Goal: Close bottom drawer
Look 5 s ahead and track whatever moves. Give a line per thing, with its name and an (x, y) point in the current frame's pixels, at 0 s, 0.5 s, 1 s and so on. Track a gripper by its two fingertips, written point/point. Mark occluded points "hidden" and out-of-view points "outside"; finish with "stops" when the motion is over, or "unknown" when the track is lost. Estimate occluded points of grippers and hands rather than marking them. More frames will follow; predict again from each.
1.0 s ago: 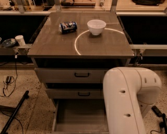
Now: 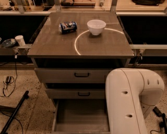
gray drawer with black handle: (82, 118) (82, 118) (82, 118) (82, 118) (82, 118) (82, 118) (82, 118) (82, 118) (82, 117) (82, 115) (82, 114)

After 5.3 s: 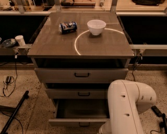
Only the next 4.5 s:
gray drawer with black handle: (82, 113) (82, 112) (82, 112) (82, 109) (83, 107) (83, 105) stops
robot gripper with yellow fingertips: outside outside outside (90, 133)/(112, 133) (90, 130)/(111, 130) (90, 126)/(111, 127) (91, 123)/(110, 124) (92, 122)/(111, 124) (94, 122)/(113, 124) (97, 122)/(115, 124)

